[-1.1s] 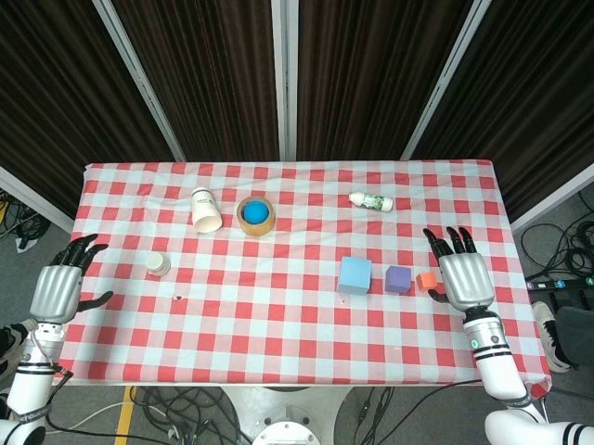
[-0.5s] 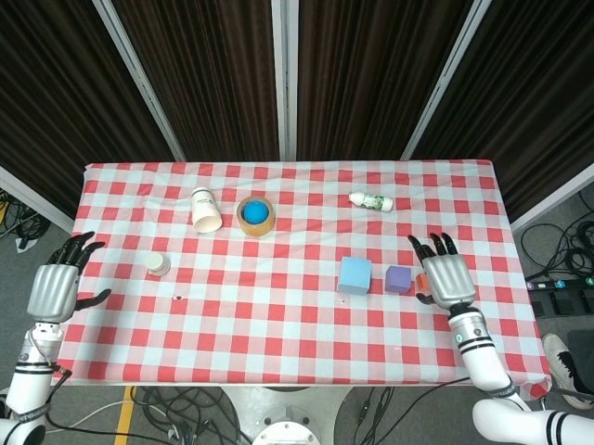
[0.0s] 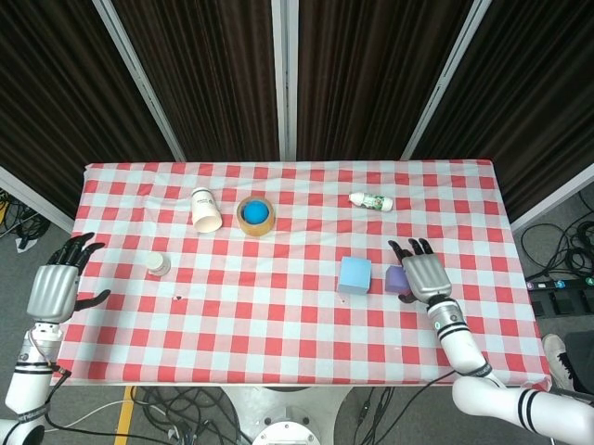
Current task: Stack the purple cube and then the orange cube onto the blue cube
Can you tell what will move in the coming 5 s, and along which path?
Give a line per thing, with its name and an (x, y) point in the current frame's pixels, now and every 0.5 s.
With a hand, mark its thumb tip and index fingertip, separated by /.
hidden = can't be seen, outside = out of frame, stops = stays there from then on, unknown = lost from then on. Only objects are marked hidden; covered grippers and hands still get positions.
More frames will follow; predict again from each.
purple cube: (398, 279) (398, 279) (396, 270) (373, 259) (362, 266) stops
right robot hand: (400, 296)/(390, 241) (396, 291)/(387, 239) (395, 281)/(386, 227) (372, 271)/(358, 215) (360, 278)/(349, 222) (360, 279)/(348, 223) (359, 278)/(347, 223) (396, 276)/(386, 219) (432, 286)/(403, 239) (433, 292)/(407, 248) (427, 290)/(401, 248)

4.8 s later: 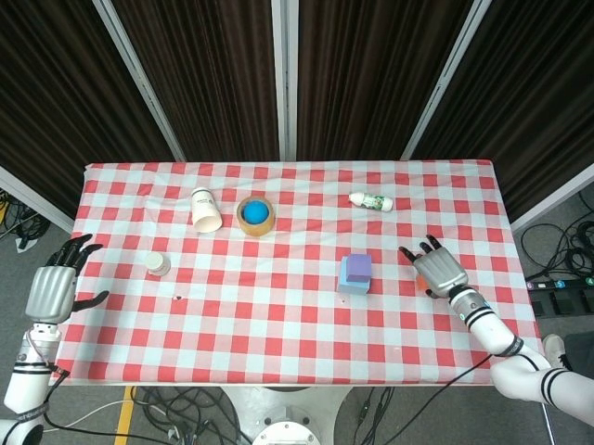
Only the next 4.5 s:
orange cube: (426, 281) (428, 280) (400, 267) (381, 248) (370, 260) (371, 263) (365, 263) stops
right robot hand: (427, 291)/(400, 248) (427, 289)/(404, 248) (400, 276)/(378, 231) (381, 258)/(359, 206) (370, 269)/(346, 219) (369, 271)/(348, 222) (363, 270)/(342, 222) (361, 271)/(338, 222) (368, 275)/(343, 215) (458, 275)/(461, 210)

